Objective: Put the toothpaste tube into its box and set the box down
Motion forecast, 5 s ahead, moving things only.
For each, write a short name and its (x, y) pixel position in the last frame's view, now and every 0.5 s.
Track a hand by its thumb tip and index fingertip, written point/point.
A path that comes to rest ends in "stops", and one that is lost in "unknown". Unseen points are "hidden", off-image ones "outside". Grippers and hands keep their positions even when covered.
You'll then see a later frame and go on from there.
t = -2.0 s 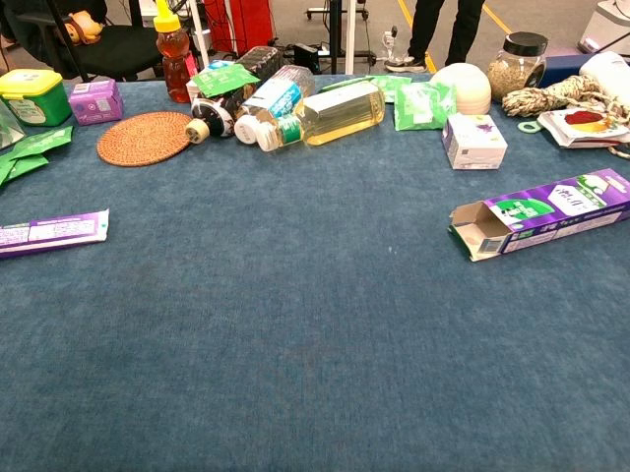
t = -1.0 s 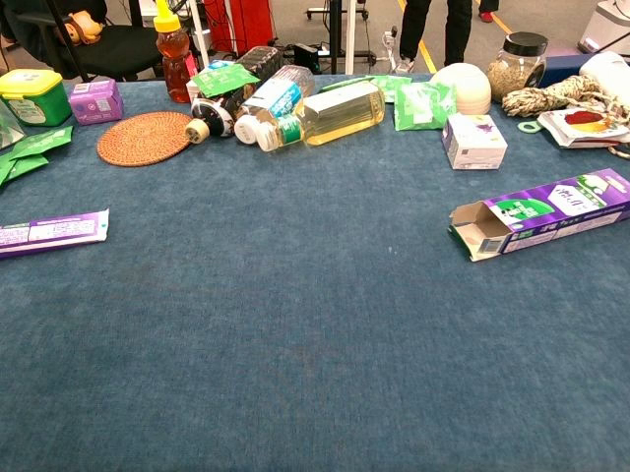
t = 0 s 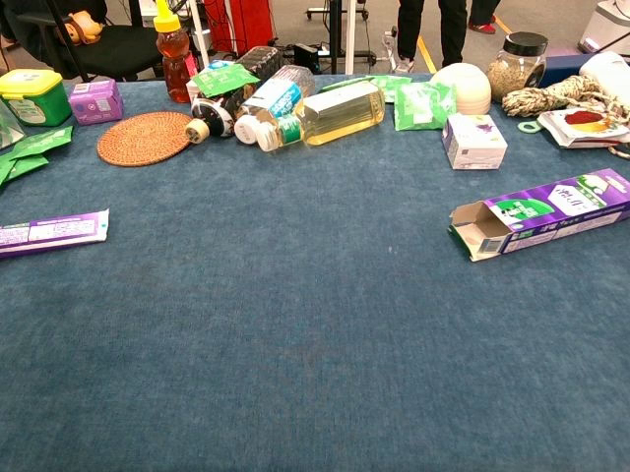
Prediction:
purple toothpaste tube: (28, 237) (28, 237) (28, 236) (29, 225) (39, 222) (52, 220) (63, 213) (68, 210) (69, 208) (79, 207) (97, 209)
left robot hand: outside outside outside (0, 270)/(12, 209) (0, 273)/(27, 204) (8, 268)/(43, 192) (28, 254)/(71, 174) (16, 239)/(61, 157) (16, 239)/(60, 162) (51, 237)/(95, 163) (70, 236)/(114, 162)

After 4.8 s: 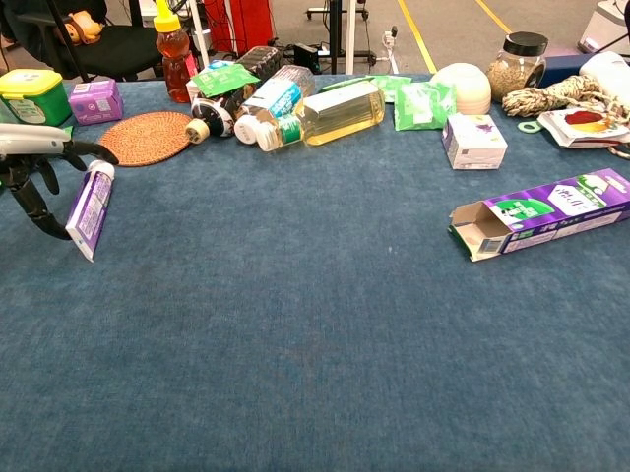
purple toothpaste tube: (92, 208) (106, 209) (118, 208) (126, 206) (145, 206) (179, 213) (195, 223) stops
left robot hand: (73, 237)/(118, 162) (66, 235)/(109, 162) (75, 230)/(115, 157) (113, 225)/(150, 152) (150, 230)/(190, 152) (192, 245)/(238, 158) (207, 239)/(246, 148) (220, 224)/(238, 137) (237, 220)/(241, 142) (251, 218)/(248, 149) (236, 227)/(230, 162)

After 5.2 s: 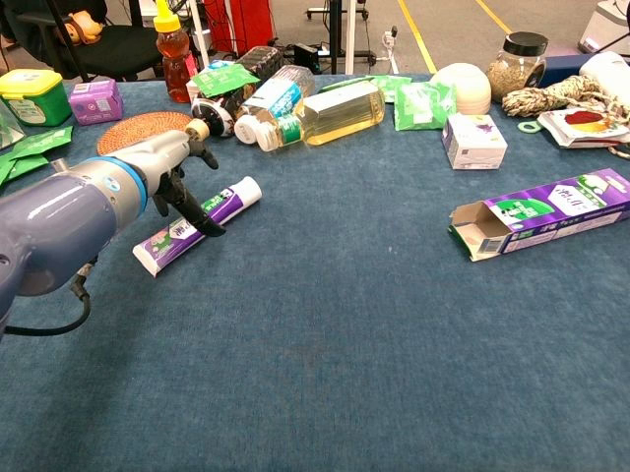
purple toothpaste tube: (197, 225) (197, 225) (197, 225) (196, 225) (197, 214) (184, 176) (167, 132) (145, 105) (115, 85) (92, 71) (78, 69)
left robot hand: (225, 231)/(217, 167) (220, 243)/(213, 187) (211, 252)/(204, 199) (200, 250)/(192, 207) (195, 237)/(189, 200) (181, 197)/(176, 162) (157, 151)/(161, 113) (130, 125)/(140, 85) (97, 107)/(110, 64) (72, 93)/(85, 50) (59, 92)/(72, 48)
right robot hand: outside outside outside outside outside outside outside outside (624, 212)/(545, 141) (610, 225)/(538, 158) (598, 218)/(557, 177)

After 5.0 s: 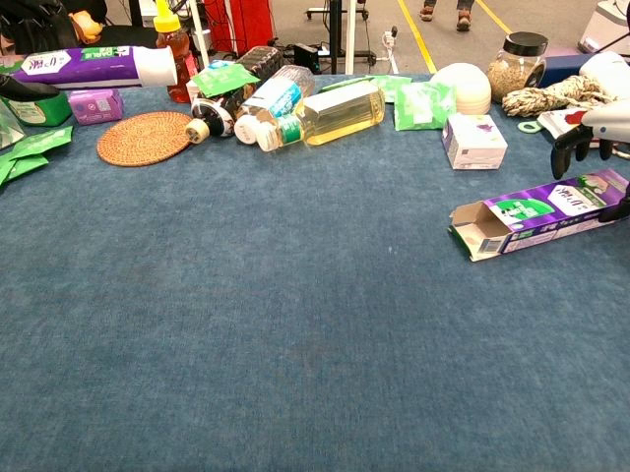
purple toothpaste tube: (78, 69) (81, 83) (123, 110) (156, 136) (188, 159) (208, 167) (219, 164) (232, 161) (240, 156) (245, 145) (256, 148)
purple toothpaste box: (552, 211) (540, 211) (494, 207) (432, 200) (390, 174) (384, 167) (377, 173) (377, 171) (378, 170) (377, 164) (376, 170)
left robot hand: (59, 92)/(72, 48) (63, 104)/(78, 64) (99, 130)/(116, 90) (136, 155)/(155, 117) (169, 178)/(188, 140) (191, 186)/(208, 148) (203, 184)/(219, 146) (218, 182)/(232, 142) (226, 177)/(236, 136) (233, 153)/(237, 112) (260, 93)/(242, 52)
right robot hand: (598, 218)/(557, 177) (584, 221)/(554, 181) (538, 220)/(512, 174) (476, 212)/(454, 164) (432, 191)/(415, 140) (425, 185)/(410, 133) (419, 192)/(404, 139) (417, 191)/(405, 137) (417, 193)/(408, 140) (415, 191)/(410, 140) (415, 196)/(411, 148)

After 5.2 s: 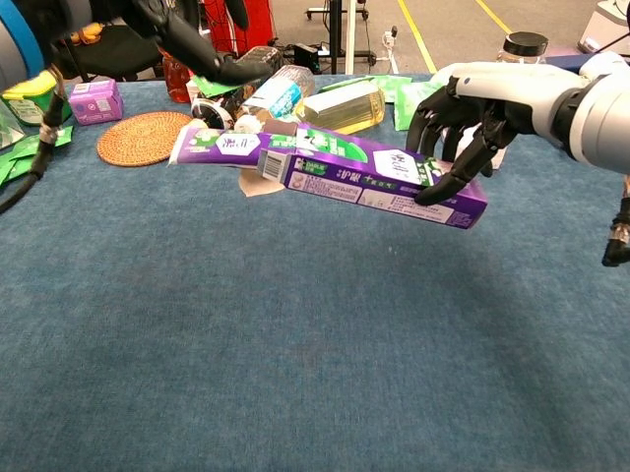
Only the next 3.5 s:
purple toothpaste tube: (261, 149) (252, 92) hidden hidden hidden hidden hidden hidden
purple toothpaste box: (375, 173) (361, 114) (370, 62) (397, 83) (412, 160) (430, 199) (442, 210) (441, 215)
left robot hand: (271, 69)/(244, 28) (204, 0)/(177, 0) outside outside outside outside outside outside
right robot hand: (415, 199)/(411, 151) (402, 150)/(404, 112) (410, 109)/(413, 70) (432, 124)/(432, 83) (450, 183)/(437, 136) (465, 211)/(445, 160) (488, 206)/(458, 134) outside

